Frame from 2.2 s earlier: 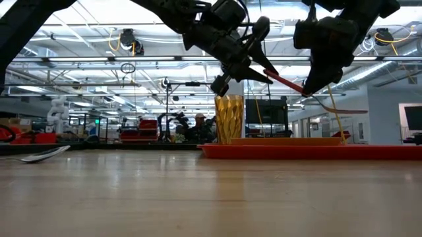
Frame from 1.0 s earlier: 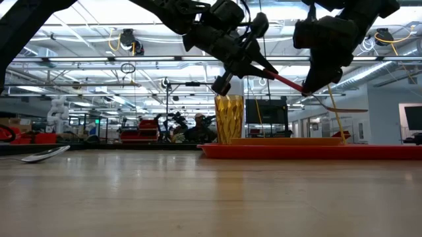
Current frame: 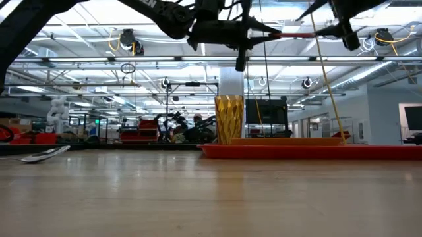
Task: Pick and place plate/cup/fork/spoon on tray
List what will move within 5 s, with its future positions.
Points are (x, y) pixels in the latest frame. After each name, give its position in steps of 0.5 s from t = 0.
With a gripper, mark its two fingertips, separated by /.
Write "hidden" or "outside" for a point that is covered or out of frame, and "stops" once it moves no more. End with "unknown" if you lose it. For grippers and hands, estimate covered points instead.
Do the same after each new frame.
fork with red handle: (318, 34) (291, 20) hidden hidden (289, 1) (289, 2) (289, 3) (288, 3) (288, 3) hidden hidden
robot's left gripper: (280, 35)/(281, 32) (260, 12)/(260, 10) outside outside outside outside outside outside outside outside outside
robot's right gripper: (296, 22)/(302, 38) outside/(310, 7) outside/(292, 9) outside outside outside outside outside outside outside outside

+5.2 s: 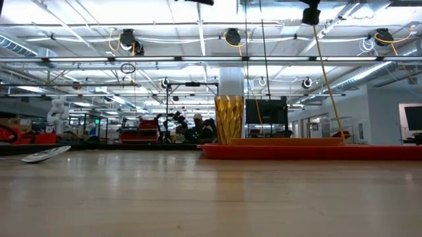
fork with red handle: hidden hidden (292, 26) (316, 54) (333, 80) (337, 98) (333, 104) (354, 113) (351, 124) (349, 135) hidden
robot's left gripper: (214, 2)/outside (195, 9)/(206, 3) (189, 20)/(198, 16) (187, 26)/(197, 21) (188, 27)/(197, 21) (188, 28)/(198, 21) (189, 26)/(199, 19) (190, 25)/(200, 17) (191, 22)/(201, 14) stops
robot's right gripper: outside (291, 6)/(291, 9) (292, 27)/(293, 30) (309, 55)/(311, 58) (330, 82)/(333, 84) (333, 100)/(336, 101) (329, 104)/(332, 105) (349, 115)/(352, 115) (350, 132)/(353, 132) (346, 139)/(349, 139) (342, 143)/(345, 143)

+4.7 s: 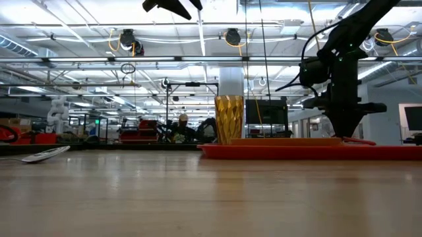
robot's left gripper: (192, 19)/(202, 10) (192, 19)/(201, 11) (191, 20)/(201, 11) (191, 20)/(201, 11) (191, 20)/(201, 11) (188, 23)/(198, 15) (188, 23)/(198, 15) (188, 23)/(198, 15) (188, 23)/(198, 15) (185, 25)/(195, 17) (143, 70)/(155, 65)
robot's right gripper: (342, 141)/(345, 141) (342, 144)/(345, 144) (340, 144)/(347, 144) (341, 144)/(347, 144) (345, 143)/(346, 143) (352, 153)/(352, 153) (347, 154)/(347, 154) (343, 150)/(343, 150) (340, 150)/(340, 150) (346, 151)/(346, 151) (349, 126)/(349, 126)

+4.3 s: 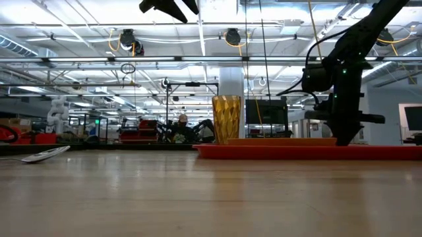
spoon with yellow handle: (20, 157) (20, 157) (20, 157) (20, 157) (20, 157) (20, 158) (21, 158) (42, 145) (95, 109) (151, 73) (195, 40)
robot's left gripper: (188, 23)/(198, 15) (156, 51)/(168, 46) (100, 96)/(116, 92) (22, 119)/(39, 120) outside/(7, 152) outside/(13, 169) (9, 168)/(15, 168) (16, 167)/(17, 167) (83, 136)/(85, 136) (160, 78)/(162, 76) (198, 42)/(199, 41)
robot's right gripper: (341, 151)/(341, 151) (350, 138)/(350, 138) (343, 113)/(343, 113) (341, 111)/(341, 111) (339, 110)/(339, 110) (338, 110)/(338, 110) (338, 109)/(338, 109) (330, 106)/(330, 106) (290, 66)/(290, 66) (281, 39)/(281, 39) (251, 16)/(251, 34)

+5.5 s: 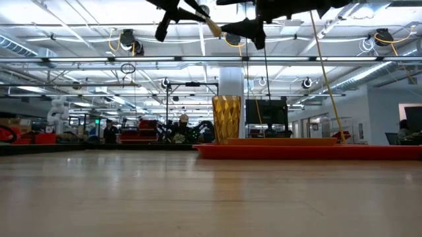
spoon with yellow handle: (210, 22) (212, 19) (213, 20) hidden hidden hidden hidden (235, 3) (234, 3) (234, 3) (227, 3)
robot's left gripper: (208, 21)/(209, 19) (210, 14)/(211, 12) (210, 12)/(211, 10) (209, 11)/outside (202, 0)/outside outside (227, 4)/outside (233, 11)/outside (242, 15)/outside (243, 8)/(243, 4) (240, 9)/(240, 6)
robot's right gripper: (217, 4)/(220, 28) (211, 20)/(216, 37) (213, 28)/(214, 31) (217, 24)/(217, 25) outside outside outside (233, 0)/(233, 2) (233, 2)/(233, 3) (233, 6)/(233, 7) (233, 2)/(234, 11)

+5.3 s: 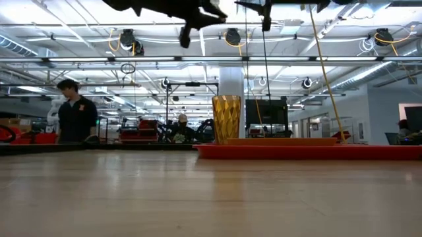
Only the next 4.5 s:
spoon with yellow handle: (218, 4) (206, 18) (203, 20) (200, 23) (197, 25) (196, 27) (195, 28) (213, 31) (243, 35) (273, 39)
robot's left gripper: (227, 19)/(228, 16) (210, 38)/(212, 36) (202, 44)/(204, 43) (199, 44)/(201, 43) (197, 46)/(199, 45) (196, 46)/(198, 46) (197, 47)/(200, 45) (196, 46)/(208, 39) (185, 44)/(195, 37) (179, 47)/(187, 41)
robot's right gripper: outside/(235, 1) outside/(245, 2) (210, 8)/(219, 21) (196, 16)/(204, 29) (191, 17)/(198, 29) (192, 21)/(197, 28) (194, 24)/(195, 26) (196, 24)/(198, 27) (224, 23)/(226, 25) (262, 37)/(264, 39)

